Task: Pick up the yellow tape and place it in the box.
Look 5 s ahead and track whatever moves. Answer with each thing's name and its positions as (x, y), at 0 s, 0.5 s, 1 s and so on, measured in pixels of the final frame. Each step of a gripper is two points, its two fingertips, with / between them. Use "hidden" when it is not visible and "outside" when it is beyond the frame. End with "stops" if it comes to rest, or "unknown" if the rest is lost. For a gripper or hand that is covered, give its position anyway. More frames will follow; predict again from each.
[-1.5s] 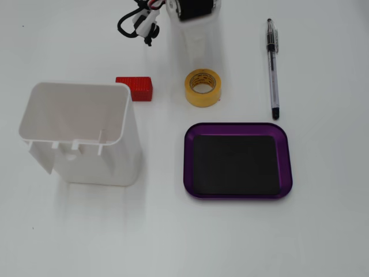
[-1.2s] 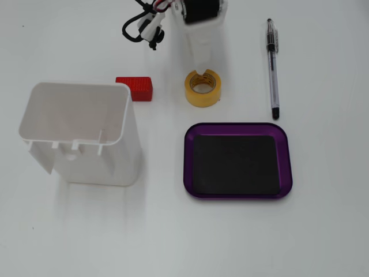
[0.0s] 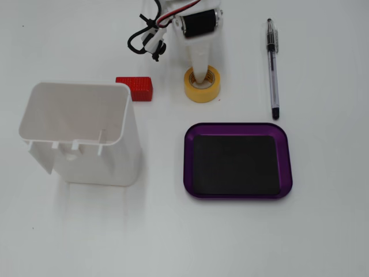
yellow tape roll: (202, 84) (222, 66) (252, 107) (247, 147) stops
white robot gripper: (200, 82)/(199, 74) (219, 65)/(218, 58) (248, 105)/(246, 98) (243, 136)/(240, 127) (250, 130)/(242, 113) outside (188, 50)/(187, 47) (185, 47)/(185, 45) stops

